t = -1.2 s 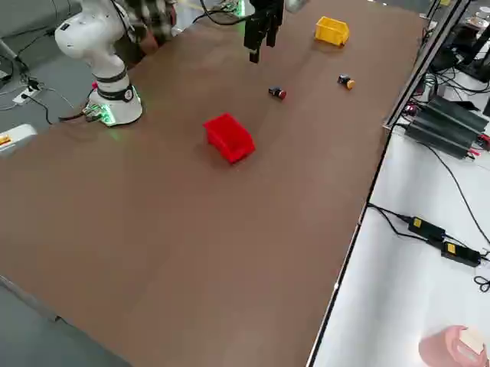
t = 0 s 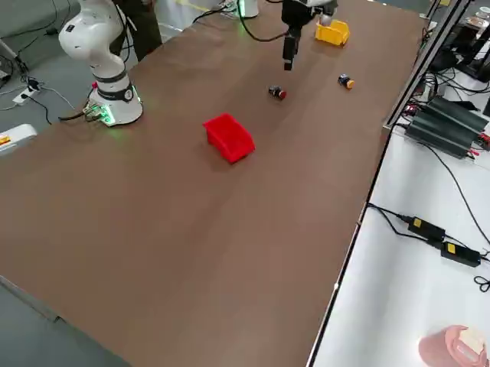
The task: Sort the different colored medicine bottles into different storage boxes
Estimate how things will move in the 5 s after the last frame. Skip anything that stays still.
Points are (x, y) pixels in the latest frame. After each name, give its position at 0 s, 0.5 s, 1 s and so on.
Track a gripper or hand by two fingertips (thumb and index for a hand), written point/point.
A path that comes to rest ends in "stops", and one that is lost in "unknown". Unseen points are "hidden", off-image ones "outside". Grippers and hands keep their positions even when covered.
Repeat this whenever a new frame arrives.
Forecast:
dark bottle with red cap: (277, 93) (277, 93) (277, 93) (277, 93) (277, 93) (278, 93) (283, 98) (276, 105) (251, 117) (235, 127) (234, 132)
dark bottle with yellow cap: (346, 82) (346, 82) (346, 82) (346, 82) (346, 82) (346, 82) (346, 82) (346, 82) (347, 81) (348, 72) (349, 49)
left gripper: (287, 70)/(294, 54) (285, 74)/(294, 61) (284, 79)/(293, 67) (278, 86)/(288, 74) (271, 93)/(280, 82) (271, 97)/(278, 90) (276, 102)/(281, 95) (269, 109)/(273, 102) (243, 121)/(248, 113) (230, 128)/(236, 119) (235, 127)/(242, 115)
right gripper: outside outside (346, 39)/(358, 36) (345, 50)/(357, 47) (343, 68)/(356, 64) (342, 75)/(354, 72) (342, 78)/(353, 75) (343, 80)/(352, 77) (344, 82)/(351, 78) (345, 73)/(350, 69) (346, 50)/(351, 46)
human hand on the left: outside outside outside outside (73, 10)/(70, 16) (54, 22)/(54, 30) stops

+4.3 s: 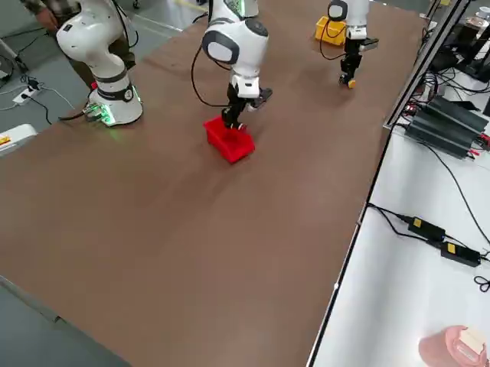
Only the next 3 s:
dark bottle with red cap: (236, 125) (235, 130) (233, 135) (232, 141) stops
dark bottle with yellow cap: (348, 81) (348, 58) (349, 35) (350, 11) hidden hidden hidden
left gripper: (228, 128)/(234, 120) (233, 127)/(240, 117) (238, 127)/(246, 113) (243, 127)/(252, 110) (242, 109)/(255, 91) (241, 90)/(258, 72) (237, 83)/(257, 65)
right gripper: (345, 83)/(350, 79) (345, 59)/(351, 56) (346, 36)/(351, 32) (347, 12)/(352, 9) (340, 15)/(346, 12) (332, 17)/(341, 15) outside

